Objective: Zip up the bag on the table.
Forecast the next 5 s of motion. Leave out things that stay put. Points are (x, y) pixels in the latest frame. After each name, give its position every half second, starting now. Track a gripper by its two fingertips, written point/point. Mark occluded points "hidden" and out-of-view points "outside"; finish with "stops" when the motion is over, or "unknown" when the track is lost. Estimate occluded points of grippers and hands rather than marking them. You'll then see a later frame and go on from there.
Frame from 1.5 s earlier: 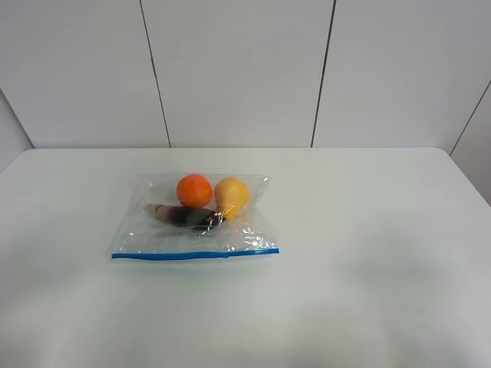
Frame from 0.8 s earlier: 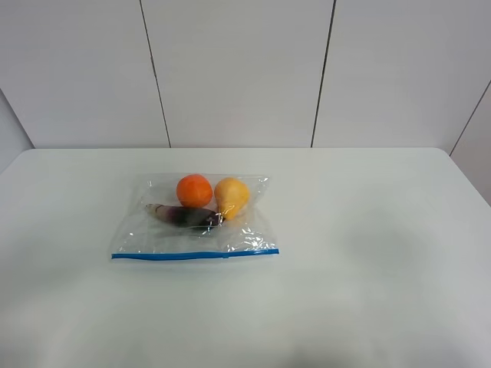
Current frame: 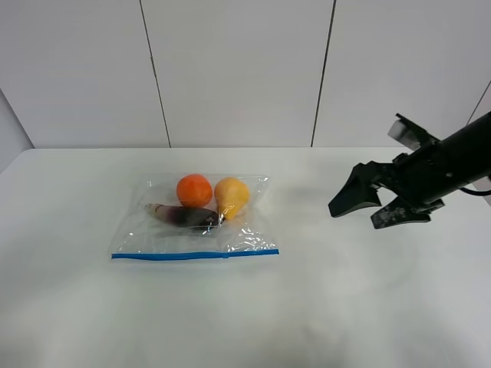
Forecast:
clear zip bag of produce with blue zipper: (196, 217) (196, 217) (196, 217) (196, 217) (196, 217) (196, 216) (195, 214) (194, 211) (193, 209) (193, 208) (193, 205)
right gripper: (331, 213)/(374, 225) (293, 227)/(330, 237) (255, 241)/(285, 248) (254, 239)/(283, 244) (248, 235)/(277, 241) (241, 245)/(271, 251) (238, 252)/(262, 257) (235, 259)/(254, 263) (238, 261)/(250, 263) (236, 257)/(247, 260) (238, 239)/(248, 244)

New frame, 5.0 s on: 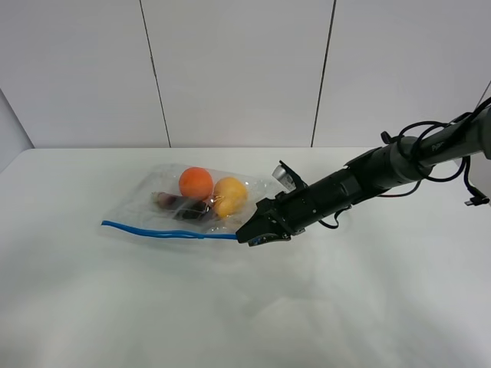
left gripper: outside outside outside outside outside outside outside outside (176, 156)/(184, 228) (191, 179)/(194, 236) (204, 202)/(202, 242)
right gripper: (238, 239)/(248, 244) (238, 236)/(246, 241) (239, 234)/(245, 239) (239, 231)/(243, 236) (249, 224)/(253, 230) (252, 222)/(256, 228) (252, 221)/(256, 227) (251, 219)/(255, 225) stops

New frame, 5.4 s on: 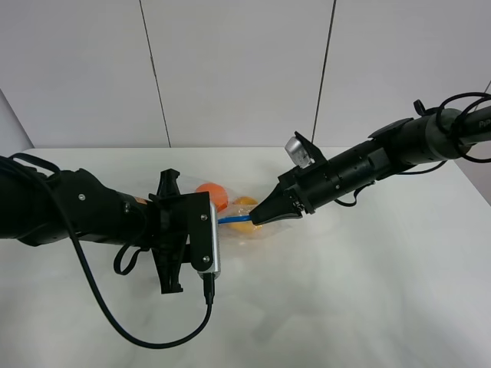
clear zip bag of produce with blue zipper: (201, 208) (202, 208) (202, 208) (201, 205) (202, 202) (196, 200) (191, 201) stops
left gripper: (202, 217)/(202, 232) (203, 222)/(203, 226) (202, 222)/(202, 226) (201, 214)/(201, 218) (176, 197)/(176, 201) (136, 181)/(137, 184) (113, 174)/(114, 178) (102, 174)/(104, 178) (91, 161)/(91, 171) (91, 142)/(89, 153) (118, 139)/(115, 149)

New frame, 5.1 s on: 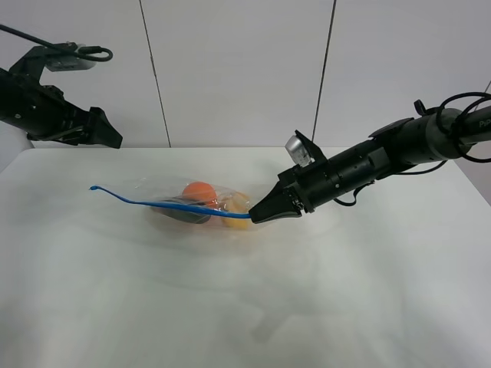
clear zip bag of produce with blue zipper: (189, 203) (189, 203) (189, 203) (189, 203) (189, 203) (189, 203) (185, 215) (183, 228) (184, 235) (185, 242) (185, 245)
left gripper: (122, 139)/(119, 148) (75, 172)/(19, 174) (47, 159)/(0, 161) (29, 232)/(0, 233) (8, 320)/(0, 321) outside outside outside outside outside outside
right gripper: (249, 215)/(253, 222) (249, 215)/(253, 222) (249, 215)/(253, 222) (249, 215)/(253, 222) (249, 215)/(253, 222) (249, 215)/(253, 222) (247, 214)/(262, 224) (266, 210)/(293, 220) (314, 201)/(348, 205) (361, 191)/(403, 190) outside

